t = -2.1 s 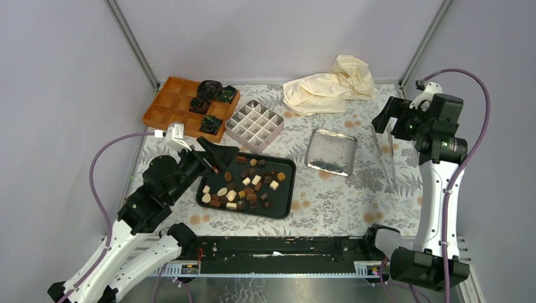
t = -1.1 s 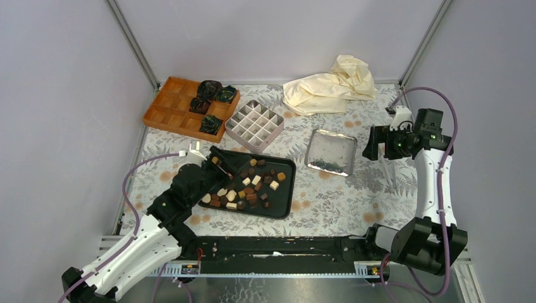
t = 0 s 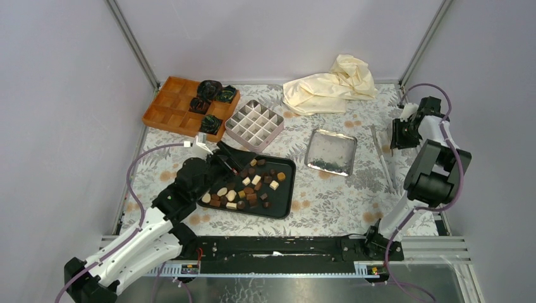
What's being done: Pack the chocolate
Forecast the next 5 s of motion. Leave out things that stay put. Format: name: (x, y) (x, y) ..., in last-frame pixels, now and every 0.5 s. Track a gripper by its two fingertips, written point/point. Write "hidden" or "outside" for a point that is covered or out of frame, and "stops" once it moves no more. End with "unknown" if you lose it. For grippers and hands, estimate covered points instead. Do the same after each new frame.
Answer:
metal tongs with white handle: (385, 157) (385, 157) (378, 144) (354, 137) (321, 140) (318, 145) (312, 149) (296, 138) (303, 133) (304, 129) (303, 124)
robot's left gripper: (246, 166)/(257, 156) (249, 155)/(263, 147) (266, 148)/(275, 145) (290, 142)/(294, 149) (316, 139)/(320, 146) (330, 139)/(330, 139) (324, 148)/(324, 148) (298, 132)/(298, 132) (310, 125)/(310, 125) (308, 118)/(308, 118) (303, 113)/(303, 113)
robot's right gripper: (391, 148)/(398, 148) (390, 153)/(391, 153) (386, 148)/(386, 148) (343, 129)/(343, 129) (317, 136)/(317, 136) (313, 140)/(313, 140) (312, 145)/(312, 146) (323, 156)/(323, 140) (315, 162)/(315, 149) (309, 148)/(307, 144) (307, 139)/(306, 137)

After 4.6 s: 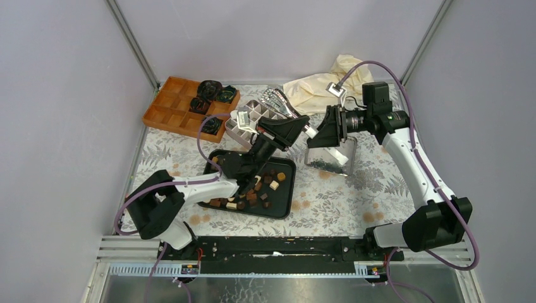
robot's left gripper: (306, 116)/(306, 116) (302, 112)/(302, 112) (301, 117)/(302, 118) (292, 120)/(295, 123) (272, 129)/(279, 133) (270, 144)/(277, 147) (285, 140)/(292, 145) (296, 127)/(302, 134) (303, 122)/(306, 126) stops

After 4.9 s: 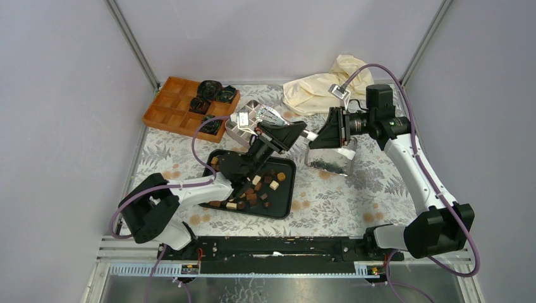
metal tongs with white handle: (305, 133) (305, 131) (305, 133) (306, 133) (312, 130) (325, 129) (335, 134) (342, 140) (344, 141) (345, 141) (349, 138)
black tray of assorted chocolates: (246, 184) (246, 184) (246, 184) (246, 184) (246, 184) (246, 184) (246, 184) (246, 184) (246, 184) (253, 186) (259, 187)
robot's left gripper: (303, 122)/(304, 123) (301, 120)/(303, 122) (302, 121)/(303, 122) (303, 121)/(304, 123) (277, 131)/(281, 135) (256, 163)/(271, 162) (266, 198)/(276, 197) (291, 194)/(296, 195) (286, 196)/(295, 198) (297, 202)/(305, 204) (297, 189)/(308, 193)
robot's right gripper: (310, 147)/(309, 145) (310, 145)/(308, 143) (310, 145)/(308, 144) (309, 145)/(308, 144) (315, 140)/(313, 138) (327, 138)/(327, 137) (335, 148)/(340, 146) (342, 149)/(347, 147) (341, 151)/(346, 148) (342, 150)/(347, 148) (346, 147)/(351, 144)

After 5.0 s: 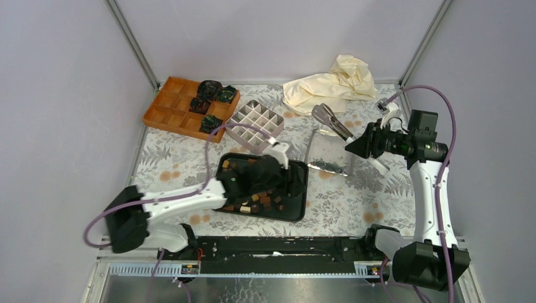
metal tongs with white handle: (349, 138) (338, 159) (333, 170) (332, 172) (330, 174) (328, 175) (328, 175) (322, 172) (310, 153) (291, 131) (277, 121)
round caramel chocolate: hidden (294, 178) (294, 178) (294, 178) (294, 178) (293, 178) (291, 177) (284, 172) (272, 150) (254, 126) (243, 115)
robot's left gripper: (294, 186)/(307, 191) (256, 174)/(274, 175) (254, 175)/(271, 174) (252, 176)/(268, 174) (252, 177)/(268, 174) (253, 178)/(268, 175) (249, 174)/(265, 172) (226, 155)/(242, 149) (227, 161)/(242, 155) (228, 175)/(240, 167) (223, 174)/(235, 165)
robot's right gripper: (346, 147)/(352, 144) (338, 167)/(342, 161) (337, 181)/(339, 173) (334, 182)/(337, 174) (331, 184)/(334, 176) (329, 186)/(332, 177) (329, 185)/(331, 177) (325, 184)/(328, 176) (314, 165)/(316, 158) (291, 137)/(295, 132) (277, 127)/(281, 122)

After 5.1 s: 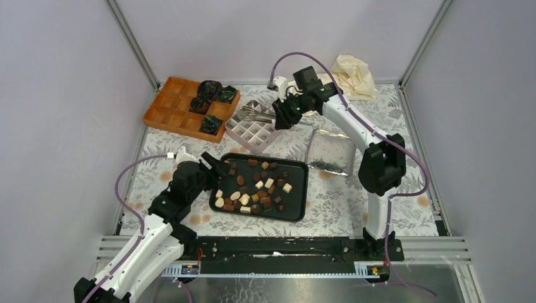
metal tongs with white handle: (274, 119) (266, 121) (261, 124) (260, 124) (260, 122) (261, 122) (284, 134) (322, 161) (329, 178) (327, 186) (323, 186)
round caramel chocolate: (240, 113) (234, 118) (231, 123) hidden hidden hidden hidden hidden hidden hidden hidden
robot's left gripper: (220, 175)/(232, 166) (211, 177)/(225, 168) (211, 178)/(225, 169) (211, 178)/(225, 169) (212, 178)/(226, 169) (213, 177)/(227, 168) (221, 166)/(231, 158) (238, 162)/(243, 159) (241, 166)/(245, 162) (236, 172)/(242, 166) (236, 173)/(242, 166)
robot's right gripper: (275, 127)/(279, 122) (264, 130)/(268, 124) (261, 132)/(265, 127) (261, 132)/(265, 126) (260, 132)/(265, 126) (259, 131)/(264, 126) (281, 143)/(284, 135) (325, 178)/(329, 172) (331, 192)/(334, 185) (328, 197)/(332, 189) (325, 197)/(328, 189)

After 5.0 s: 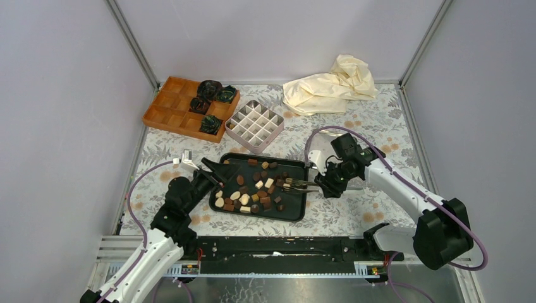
metal tongs with white handle: (322, 186) (322, 186) (327, 182) (315, 165) (299, 144) (284, 124) (271, 113) (267, 116) (266, 120) (266, 120) (266, 113)
square white chocolate: (286, 186) (287, 185) (289, 179) (278, 161) (263, 140) (248, 119) (241, 109) (239, 112) (238, 116) hidden hidden
robot's left gripper: (236, 173)/(242, 166) (236, 174)/(243, 167) (235, 175)/(242, 168) (231, 172)/(239, 164) (225, 172)/(237, 164) (225, 162)/(239, 153) (228, 162)/(241, 152) (226, 160)/(238, 149) (225, 160)/(237, 149) (226, 160)/(238, 149) (227, 156)/(239, 145)
robot's right gripper: (325, 197)/(327, 188) (326, 195)/(328, 188) (328, 193)/(331, 186) (321, 175)/(324, 168) (307, 143)/(310, 138) (284, 131)/(287, 126) (271, 120)/(275, 115) (268, 124)/(272, 120) stops

